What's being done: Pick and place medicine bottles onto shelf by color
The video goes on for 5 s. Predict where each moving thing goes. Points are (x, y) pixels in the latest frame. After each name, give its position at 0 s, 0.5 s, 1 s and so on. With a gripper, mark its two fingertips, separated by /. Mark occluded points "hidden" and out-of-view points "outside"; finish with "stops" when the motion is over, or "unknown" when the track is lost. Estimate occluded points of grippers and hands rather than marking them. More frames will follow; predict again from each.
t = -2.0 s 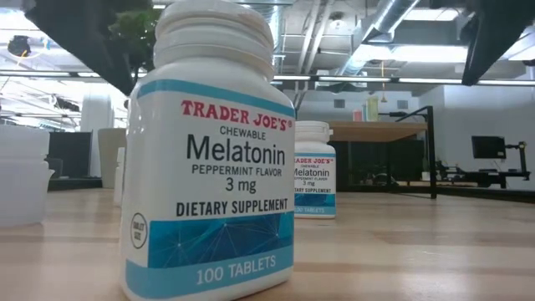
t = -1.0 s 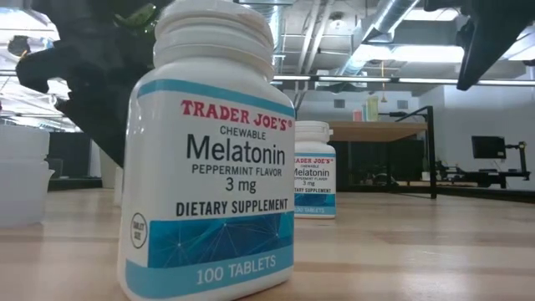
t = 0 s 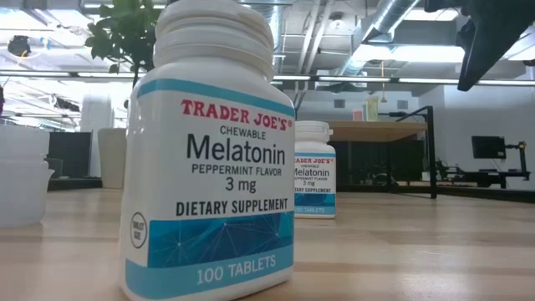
robot's left gripper: (236, 78)/(237, 73) (283, 72)/(287, 70) (266, 114)/(270, 112) (263, 118)/(270, 117) (268, 111)/(277, 108) (265, 66)/(271, 56) (244, 25)/(243, 5) (175, 41)/(161, 20) (79, 97)/(41, 77) (12, 147)/outside (32, 189)/outside
robot's right gripper: (471, 80)/(465, 89) (472, 80)/(463, 89) (473, 80)/(463, 89) (473, 80)/(462, 89) (473, 80)/(462, 89) (480, 79)/(467, 88) (526, 54)/(501, 69) (523, 14)/(494, 42) outside/(506, 30) outside/(509, 31) outside/(509, 32)

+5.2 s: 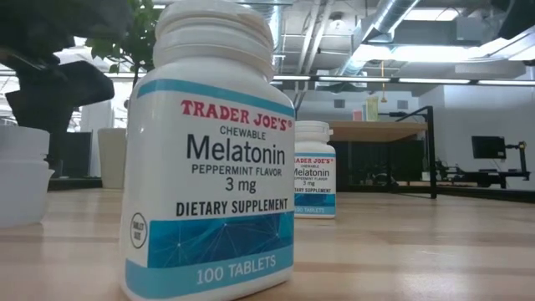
translucent white bottle: (13, 176) (13, 176) (10, 176) (101, 137) (205, 92) hidden hidden hidden hidden hidden hidden
robot's left gripper: (55, 185)/outside (59, 183)/outside (43, 181)/(14, 179) (154, 86)/(140, 76) (275, 49)/(277, 43) (259, 79)/(264, 75) (256, 86)/(262, 82) (257, 94)/(263, 91) (261, 108)/(268, 106) stops

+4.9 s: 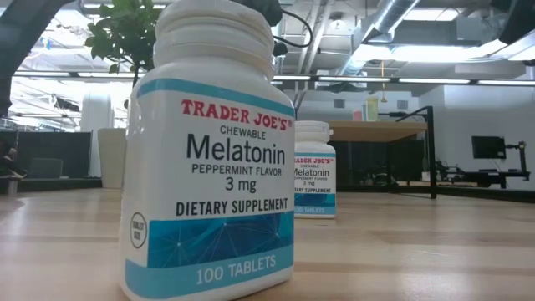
robot's left gripper: (259, 109)/(268, 106) (267, 97)/(276, 94) (255, 91)/(263, 87) (265, 101)/(273, 99) (266, 102)/(274, 99) (260, 108)/(268, 107) (264, 101)/(271, 97) (232, 67)/(233, 60) outside outside outside
robot's right gripper: outside/(510, 37) outside/(516, 38) outside/(517, 38) outside/(520, 36) outside/(528, 37) outside/(528, 37) outside/(528, 37) outside/(530, 34) outside/(532, 26) stops

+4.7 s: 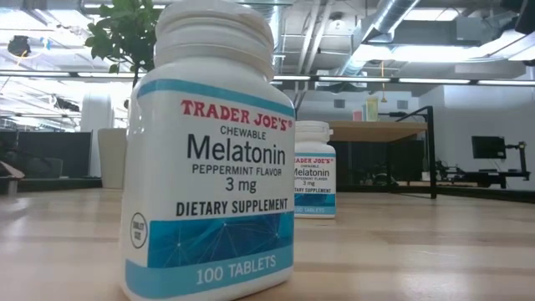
robot's right gripper: outside/(531, 25) outside/(532, 25) outside/(532, 25) outside/(533, 24) outside outside stops

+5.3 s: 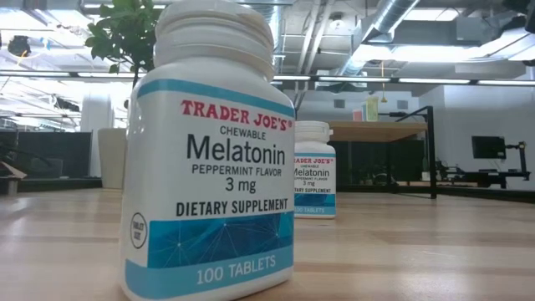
robot's left gripper: outside outside outside (227, 34)/(225, 22) (259, 92)/(263, 89) (257, 99)/(263, 97) (261, 108)/(267, 106) (261, 113)/(268, 112) (259, 115)/(269, 113) (261, 89)/(272, 85) (262, 61)/(271, 54)

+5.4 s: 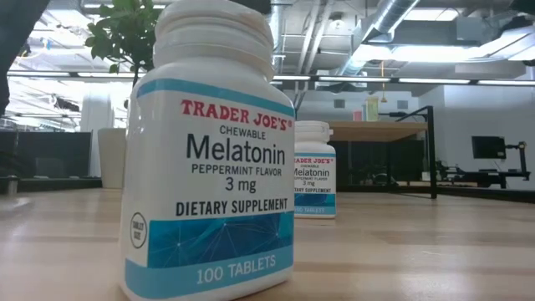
white and blue melatonin bottle: (209, 154) (209, 154) (209, 154) (224, 155) (299, 161) (374, 166) (414, 169) (414, 169) (414, 169) (419, 169) (434, 169)
white and blue melatonin bottle: (308, 171) (308, 171) (308, 171) (308, 171) (308, 171) (308, 171) (309, 171) (315, 171) stops
robot's left gripper: (261, 37)/(266, 25) (225, 31)/(212, 12) (152, 89)/(121, 71) (73, 165)/outside (139, 234)/(108, 218) (282, 184)/(310, 177) (306, 180)/(332, 172) (319, 176)/(342, 172) (328, 143)/(363, 92) (374, 169)/(427, 131) (390, 157)/(426, 136)
robot's right gripper: outside outside/(502, 2) (494, 71)/(469, 97) outside/(506, 109) outside/(517, 91) outside/(530, 87) outside outside outside outside outside

